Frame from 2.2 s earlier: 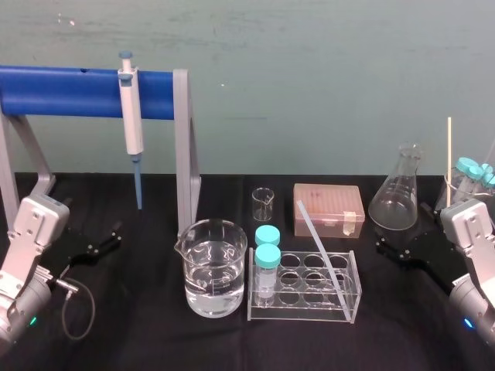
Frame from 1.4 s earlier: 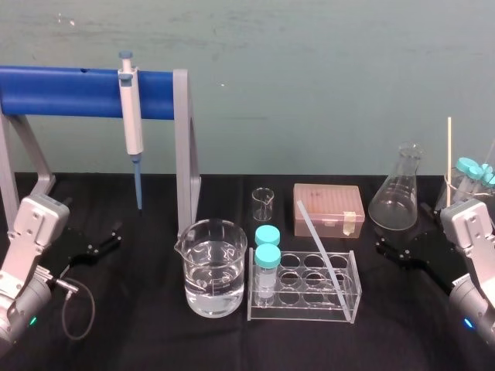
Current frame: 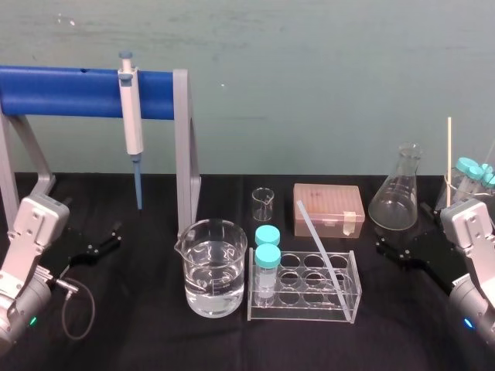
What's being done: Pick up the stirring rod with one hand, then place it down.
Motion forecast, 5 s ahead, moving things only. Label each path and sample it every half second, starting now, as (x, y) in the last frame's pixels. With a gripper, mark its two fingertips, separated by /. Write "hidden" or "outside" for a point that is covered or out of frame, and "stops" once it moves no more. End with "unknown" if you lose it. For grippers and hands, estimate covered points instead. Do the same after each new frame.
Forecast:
translucent white stirring rod: (325, 260) (325, 260) (325, 260) (325, 260) (325, 260) (325, 260) (325, 260) (326, 260) (329, 258) (331, 235) (342, 210)
robot's right gripper: (376, 232)/(418, 210) (379, 221)/(420, 201) (335, 233)/(367, 211) (309, 251)/(338, 225) (290, 249)/(319, 223) (287, 241)/(317, 214) (289, 238)/(315, 214) (296, 232)/(309, 221) (304, 228)/(306, 226) (309, 204)/(312, 202) (326, 188)/(329, 186)

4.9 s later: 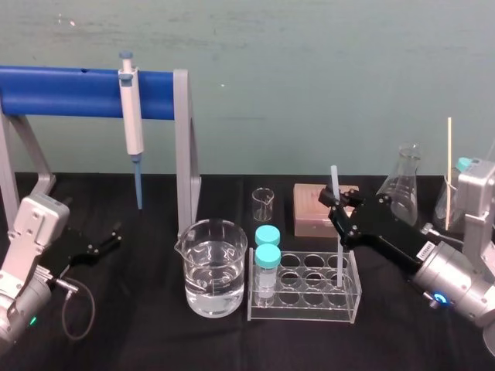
translucent white stirring rod: (338, 226) (357, 146) (353, 122) (353, 126) (352, 128) (352, 131) (350, 133) (350, 134) (350, 137) (353, 174) (352, 204)
robot's right gripper: (322, 194)/(325, 192) (345, 109)/(348, 107) (341, 88)/(344, 85) (340, 94)/(343, 91) (339, 96)/(342, 94) (338, 98)/(342, 95) (337, 99)/(340, 97) (337, 101)/(340, 99) (335, 102)/(339, 99) (336, 143)/(338, 140) (340, 185)/(343, 182)

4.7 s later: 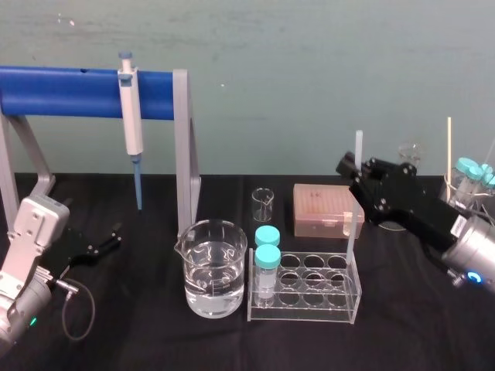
translucent white stirring rod: (356, 197) (350, 209) (344, 220) (339, 233) (334, 246) (331, 252) (329, 256) (326, 259) stops
robot's right gripper: (339, 164)/(342, 161) (338, 186)/(340, 184) (332, 191)/(335, 189) (317, 209)/(319, 207) (316, 220)/(318, 217) (316, 220)/(319, 217) (308, 223)/(321, 210) (308, 218)/(334, 193) (367, 193)/(408, 183) (366, 212)/(407, 203) (366, 210)/(407, 201)

